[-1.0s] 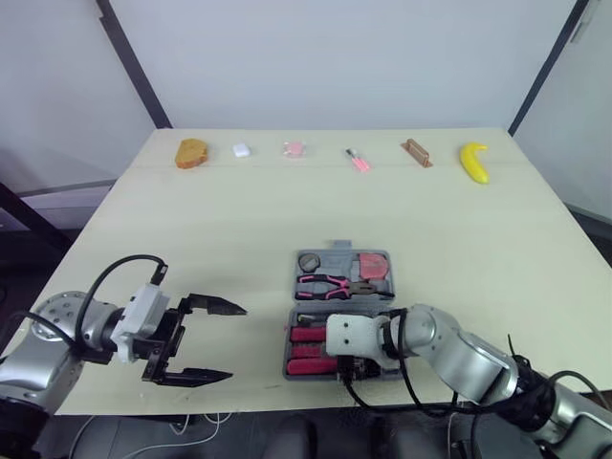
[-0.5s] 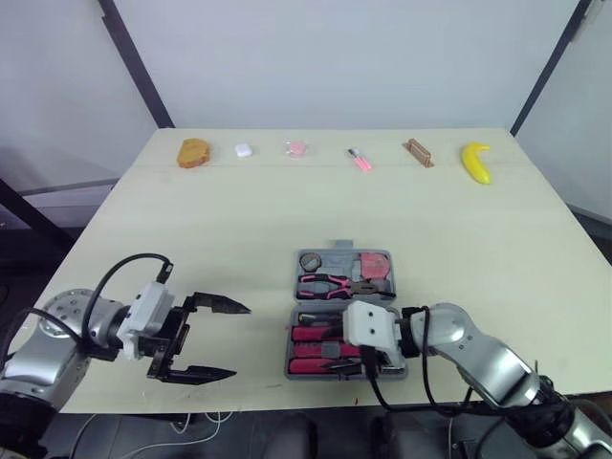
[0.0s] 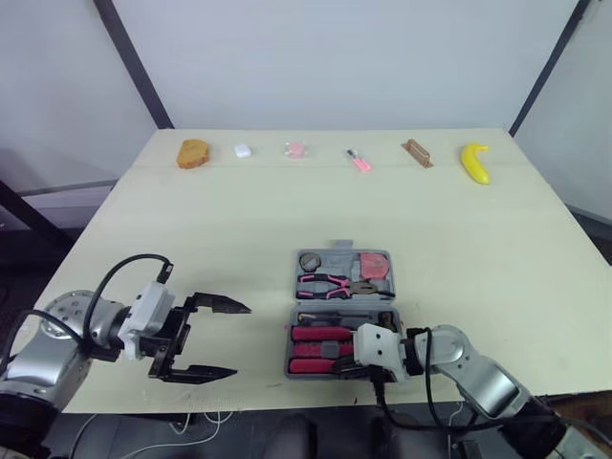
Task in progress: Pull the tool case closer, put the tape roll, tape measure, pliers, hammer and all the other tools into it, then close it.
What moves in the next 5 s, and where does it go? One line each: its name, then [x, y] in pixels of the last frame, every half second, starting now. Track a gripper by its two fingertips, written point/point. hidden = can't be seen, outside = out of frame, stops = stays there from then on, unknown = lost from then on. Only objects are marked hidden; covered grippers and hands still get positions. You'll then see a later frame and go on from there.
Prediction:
grey tool case: [345, 314] [345, 314] [345, 314] [345, 314] [346, 315] [350, 319] [355, 324] [352, 330] stops
left gripper: [251, 311]/[238, 372] [256, 296]/[253, 347] [270, 299]/[269, 323] [284, 301]/[283, 305] [295, 307]/[294, 310] [302, 310]/[300, 313] [308, 313]/[307, 316] [306, 318]/[304, 321] stops
right gripper: [332, 368]/[333, 362] [347, 331]/[348, 327] [374, 318]/[375, 315] [394, 308]/[394, 305] [389, 307]/[389, 304] [394, 311]/[394, 308] [398, 316]/[399, 313] [395, 320]/[396, 317] stops

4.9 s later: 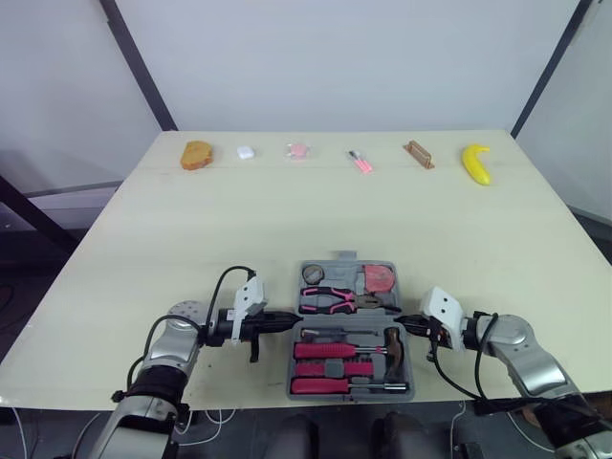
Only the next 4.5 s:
grey tool case: [349, 331] [349, 330] [349, 330] [349, 331] [350, 331] [349, 331] [346, 330] [345, 332] [350, 350] [353, 361]
left gripper: [303, 317]/[301, 320] [301, 320]/[299, 322] [299, 321]/[297, 324] [291, 317]/[290, 320] [304, 346]/[304, 350] [316, 369]/[316, 373] [315, 371]/[314, 376] [312, 374]/[311, 379] [267, 356]/[266, 360] [227, 316]/[239, 337]
right gripper: [393, 320]/[394, 318] [392, 320]/[393, 317] [392, 319]/[393, 317] [408, 316]/[412, 307] [402, 292]/[405, 285] [382, 275]/[384, 273] [366, 272]/[370, 271] [366, 272]/[371, 271] [391, 314]/[391, 300] [437, 341]/[449, 313]

